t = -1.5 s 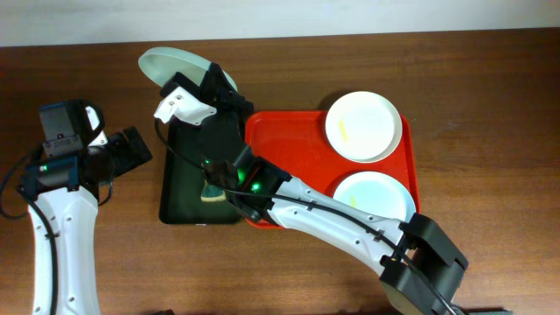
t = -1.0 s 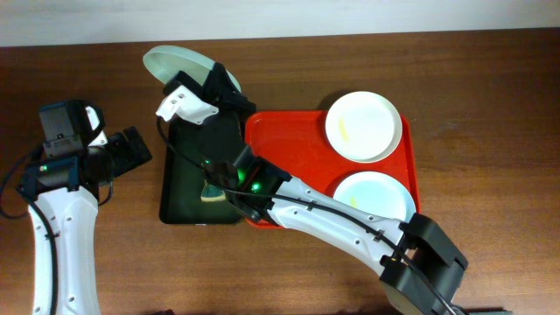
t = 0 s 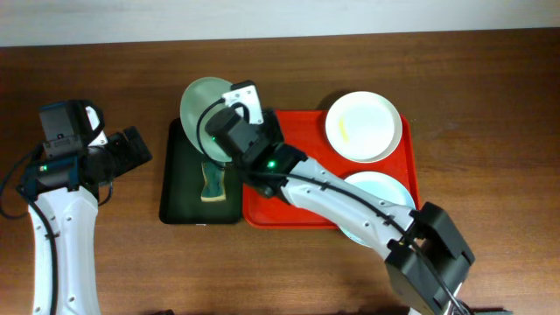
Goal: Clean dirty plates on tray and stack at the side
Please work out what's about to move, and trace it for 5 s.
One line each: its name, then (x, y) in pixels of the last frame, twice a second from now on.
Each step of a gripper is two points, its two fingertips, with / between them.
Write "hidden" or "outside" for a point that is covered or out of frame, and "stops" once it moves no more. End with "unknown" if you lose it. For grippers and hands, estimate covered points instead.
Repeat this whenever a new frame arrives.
pale green plate: (213, 120) (295, 132) (377, 144) (458, 157) (453, 157) stops
light blue plate: (374, 209) (374, 209) (374, 209) (374, 209) (374, 209) (374, 209) (374, 209) (369, 208) (363, 206) (357, 205) (333, 195)
robot's right gripper: (253, 109)/(253, 109) (398, 74)/(398, 74) (543, 126)/(544, 126) (497, 177)/(497, 177) (478, 178)/(487, 185) (466, 167)/(491, 184) (422, 205)/(445, 216) (406, 216)/(421, 222) (410, 221)/(411, 222) (393, 222)/(393, 222) (337, 207)/(337, 207)

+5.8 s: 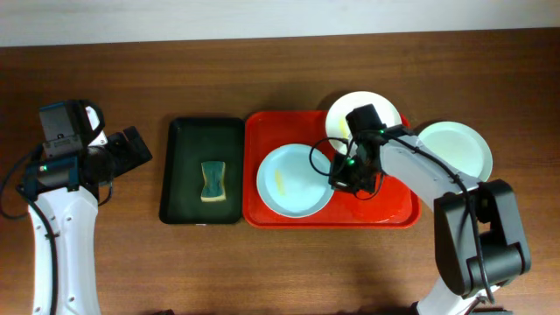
light blue plate: (295, 180) (304, 171) stops
robot's right gripper: (334, 187)/(334, 187) (342, 180)/(344, 181) (343, 164)/(359, 168) (339, 152)/(368, 154) (343, 165)/(361, 166) (343, 168)/(362, 169) (341, 172)/(361, 176) (341, 172)/(361, 177) (339, 167)/(360, 172) (339, 169)/(360, 172) (339, 168)/(354, 171)

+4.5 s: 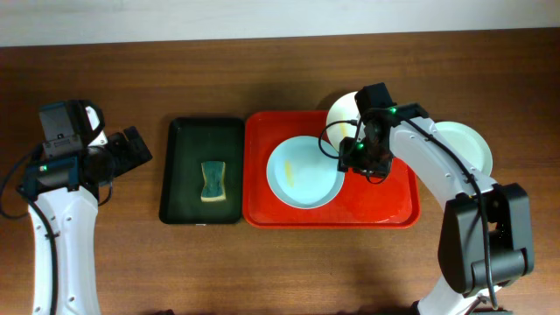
light blue plate: (305, 172) (305, 172) (304, 172) (302, 171) (302, 171) (302, 171) (302, 171) (302, 171) (302, 171) (292, 179) (294, 179)
green and yellow sponge: (213, 181) (213, 181) (213, 181) (213, 181) (213, 181) (213, 181) (213, 181) (213, 181) (208, 179) (201, 162) (204, 167)
robot's left gripper: (98, 167)/(141, 145) (98, 167)/(141, 145) (121, 169)/(159, 149) (167, 168)/(198, 161) (196, 173)/(214, 172) (209, 172)/(221, 172) (207, 180)/(222, 180) (211, 181)/(219, 180) (209, 178)/(209, 178) (200, 160)/(200, 160) (208, 179)/(208, 179)
robot's right gripper: (339, 169)/(360, 172) (339, 168)/(354, 171) (343, 174)/(349, 176) (340, 176)/(340, 176) (340, 177)/(340, 177) (340, 178)/(340, 178) (340, 178)/(340, 178) (340, 178)/(340, 178) (338, 181)/(344, 183) (328, 186)/(332, 187) (329, 184)/(338, 185)

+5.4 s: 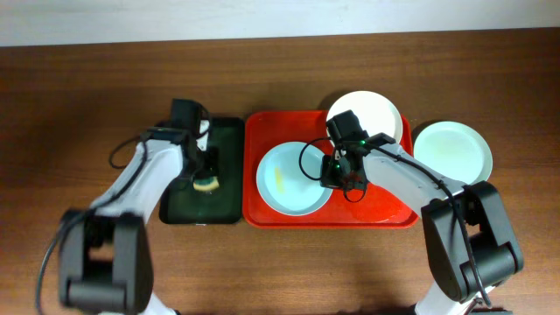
green and yellow sponge: (206, 171) (198, 138) (198, 143) (201, 148) (217, 150) (241, 154) (265, 158) (271, 169) (277, 170) (275, 165) (277, 176)
robot's left gripper: (206, 171)/(206, 171) (194, 138)/(194, 138) (194, 134)/(194, 134) (199, 144)/(199, 144) (205, 144)/(205, 144) (229, 151)/(229, 151) (269, 156)/(269, 156) (274, 168)/(274, 168) (281, 169)/(281, 169) (277, 163)/(277, 163) (275, 176)/(275, 176)

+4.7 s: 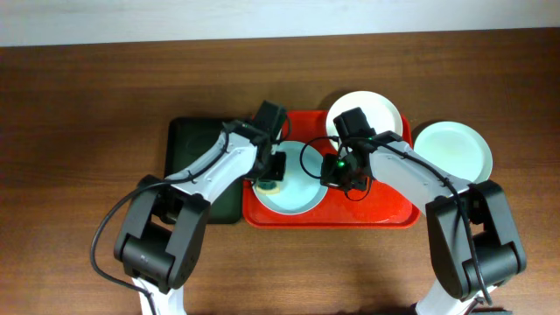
green and yellow sponge: (270, 175) (283, 176) (266, 167) (272, 173) (267, 171) (261, 169) (262, 169) (263, 169) (210, 171) (215, 152) (183, 155)
black water tray: (202, 171) (202, 171) (202, 171) (202, 171) (202, 171) (202, 171) (202, 171) (202, 171) (162, 173) stops
robot's left gripper: (271, 175)/(271, 175) (290, 175)/(290, 175) (269, 165)/(269, 165) (275, 177)/(275, 177) (282, 173)/(282, 173) (263, 174)/(263, 174) (294, 175)/(294, 175) (265, 168)/(265, 168) (211, 172)/(211, 172) (215, 150)/(215, 150) (178, 150)/(178, 150)

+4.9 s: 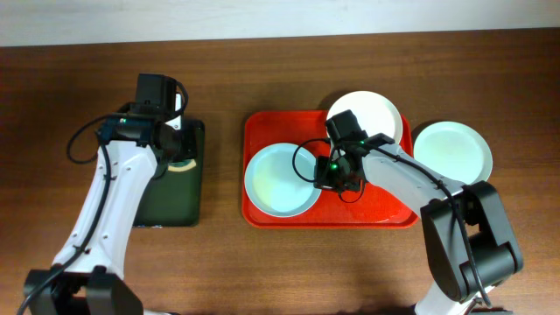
green and yellow sponge: (183, 151) (185, 169) (186, 173) (193, 176) (208, 175) (223, 175) (230, 176) (221, 172) (203, 171) (198, 184) (198, 184)
black water tray: (161, 173) (161, 173) (161, 173) (166, 173) (180, 173) (195, 172) (201, 172) stops
robot's left gripper: (180, 148)/(180, 148) (185, 168)/(185, 168) (187, 173)/(187, 173) (194, 177)/(194, 177) (210, 174)/(210, 174) (230, 174)/(230, 174) (238, 176)/(238, 176) (234, 173)/(234, 173) (193, 163)/(193, 163) (193, 183)/(207, 181) (143, 148)/(182, 133)

